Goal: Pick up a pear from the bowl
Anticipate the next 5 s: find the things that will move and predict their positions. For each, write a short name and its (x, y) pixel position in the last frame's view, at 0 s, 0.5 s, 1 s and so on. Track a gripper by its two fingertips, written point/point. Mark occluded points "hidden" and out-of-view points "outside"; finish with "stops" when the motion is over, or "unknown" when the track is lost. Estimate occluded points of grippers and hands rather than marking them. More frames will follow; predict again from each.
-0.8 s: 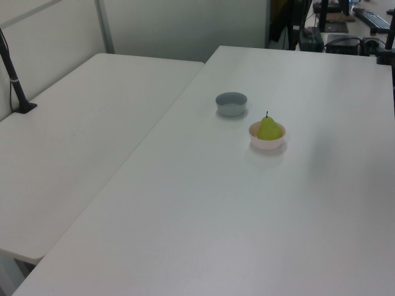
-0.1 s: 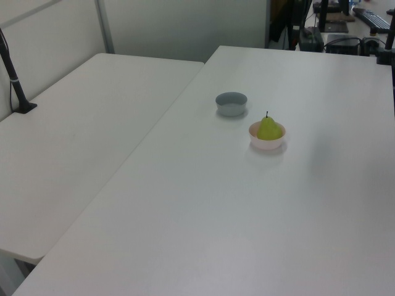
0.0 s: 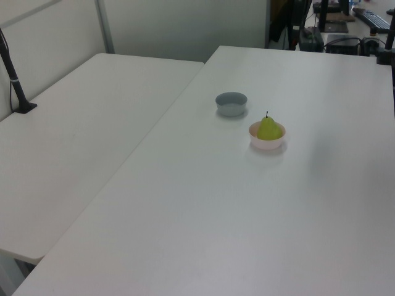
green pear: (269, 130) (269, 130) (269, 130) (269, 130) (269, 130) (269, 130) (269, 130) (271, 115) (284, 81) (292, 63) (300, 51)
gripper: (300, 29)/(295, 38) (298, 34)/(300, 44) (294, 52)/(301, 62) (282, 85)/(287, 96) (268, 114)/(273, 127) (267, 122)/(271, 133) (267, 125)/(270, 133) (269, 109)/(271, 117) (282, 74)/(282, 81) (293, 55)/(290, 60) (300, 46)/(297, 51)

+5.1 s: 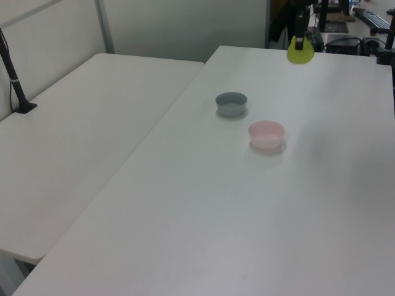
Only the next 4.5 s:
green pear: (301, 50) (306, 48) (304, 58) (298, 82) (297, 90) stops
gripper: (301, 44)/(299, 49) (309, 31)/(306, 36) (307, 52)/(304, 57) (299, 78)/(296, 83) (299, 84)/(295, 90) (294, 69)/(289, 78) (307, 36)/(296, 40) (304, 31)/(288, 35) (305, 36)/(294, 42) (295, 40)/(290, 49)

